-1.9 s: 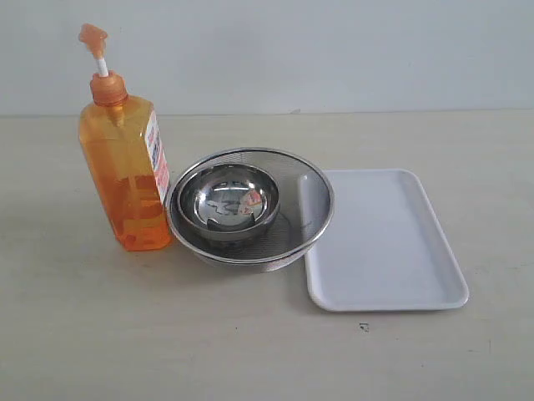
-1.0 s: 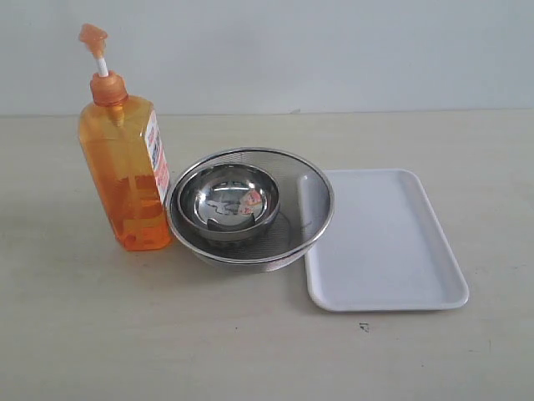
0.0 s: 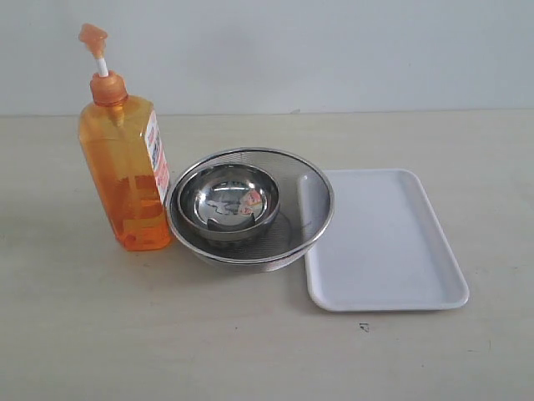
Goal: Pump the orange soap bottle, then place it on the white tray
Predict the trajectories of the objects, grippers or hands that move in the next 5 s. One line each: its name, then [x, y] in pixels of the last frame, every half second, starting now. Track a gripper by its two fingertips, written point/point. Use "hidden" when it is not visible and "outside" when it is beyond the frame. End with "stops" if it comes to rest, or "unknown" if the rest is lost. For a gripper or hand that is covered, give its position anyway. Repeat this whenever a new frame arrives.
robot's left gripper: outside outside outside outside outside outside [106, 169]/[110, 171] [85, 146]/[160, 170] [62, 121]/[146, 129] [109, 165]/[182, 182] [80, 149]/[160, 158]

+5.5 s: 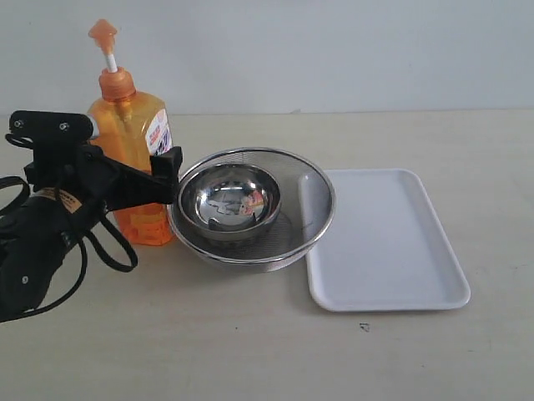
orange soap pump bottle: [132, 155] [128, 151] [128, 151] [127, 150] [127, 150] [127, 149] [116, 155] [105, 162] stops
robot's left gripper: [102, 145]/[178, 153] [81, 132]/[158, 132] [82, 127]/[159, 127] [101, 125]/[153, 125] [101, 125]/[153, 126] [101, 123]/[154, 131] [82, 127]/[138, 144] [78, 133]/[135, 151] stops
robot's right gripper: outside outside outside outside outside outside outside outside outside outside [102, 19]/[102, 19]

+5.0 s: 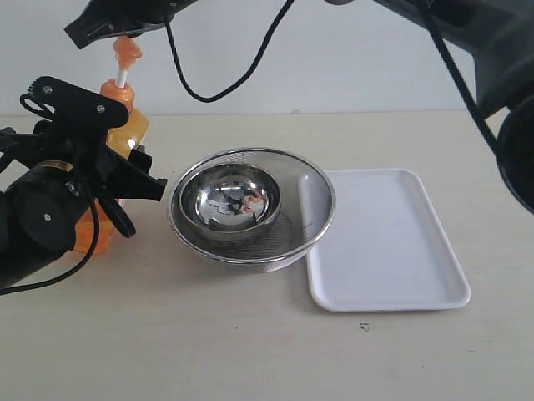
orange soap pump bottle: [107, 164] [107, 164] [108, 165] [111, 164] [115, 164] [117, 164] [118, 164] [121, 164] [122, 164] [119, 165] [117, 165]
robot's left gripper: [81, 134]/[137, 153] [82, 134]/[138, 153] [82, 134]/[138, 153] [84, 134]/[140, 154] [95, 135]/[150, 154] [96, 135]/[151, 154] stops
robot's right gripper: [102, 19]/[102, 19] [146, 46]/[146, 46] [159, 51]/[159, 51] [186, 16]/[186, 16] [126, 0]/[126, 0] [123, 45]/[123, 45] [125, 32]/[125, 32] [134, 38]/[134, 38] [141, 49]/[141, 49] [139, 62]/[139, 62] [139, 62]/[139, 62]

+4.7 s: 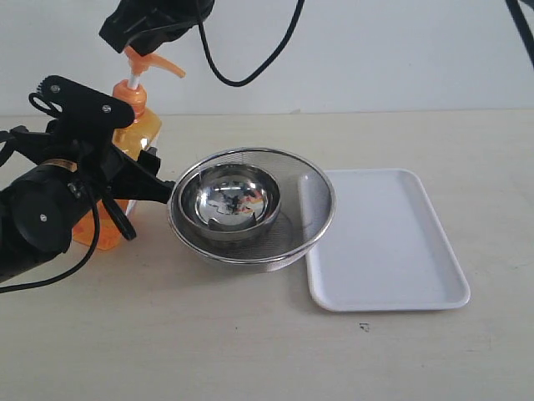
robot's right gripper: [139, 62]/[139, 62] [139, 62]/[139, 62] [139, 57]/[139, 57] [150, 34]/[150, 34] [143, 20]/[143, 20] [136, 42]/[136, 42] [133, 57]/[133, 57] [125, 63]/[125, 63] [125, 63]/[125, 63] [124, 61]/[124, 61] [134, 17]/[134, 17]

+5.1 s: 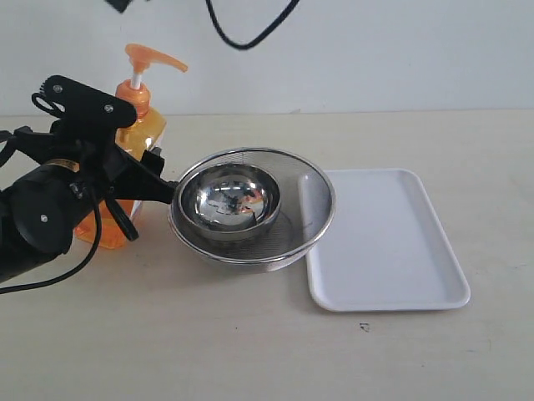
orange soap pump bottle: [120, 163] [113, 163] [105, 163] [100, 157] [179, 95] [270, 52] [388, 89] [407, 141] [409, 164] [409, 167] [415, 166]
robot's left gripper: [101, 136]/[155, 156] [88, 137]/[144, 153] [78, 137]/[137, 149] [74, 130]/[134, 142] [85, 7]/[153, 16] outside [373, 31]/[436, 53] [390, 111]/[442, 134] [400, 124]/[457, 150] [419, 107]/[480, 145] [388, 45]/[449, 77]

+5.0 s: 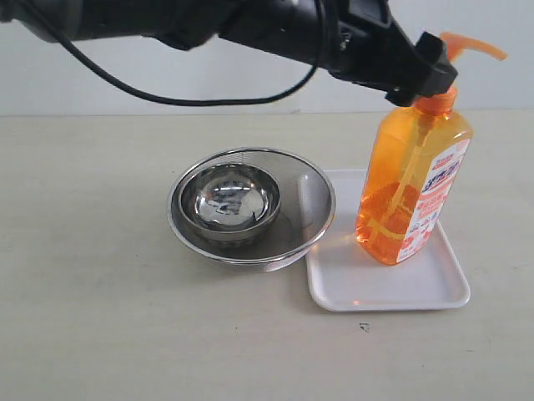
robot's left gripper: [388, 45]/[449, 77] [359, 94]/[389, 122] [348, 108]/[350, 110] [354, 98]/[356, 100] [358, 123]/[360, 124] [358, 123]/[360, 124] [364, 123]/[366, 125] [381, 133]/[383, 135] [379, 139]/[382, 140] [385, 145]/[387, 147] [366, 138]/[369, 140]
robot's right gripper: outside outside [532, 154]/[532, 154] outside outside [511, 168]/[511, 168] [459, 153]/[459, 153] [458, 142]/[458, 142] [448, 133]/[448, 133] [448, 117]/[448, 117] [451, 115]/[451, 115]

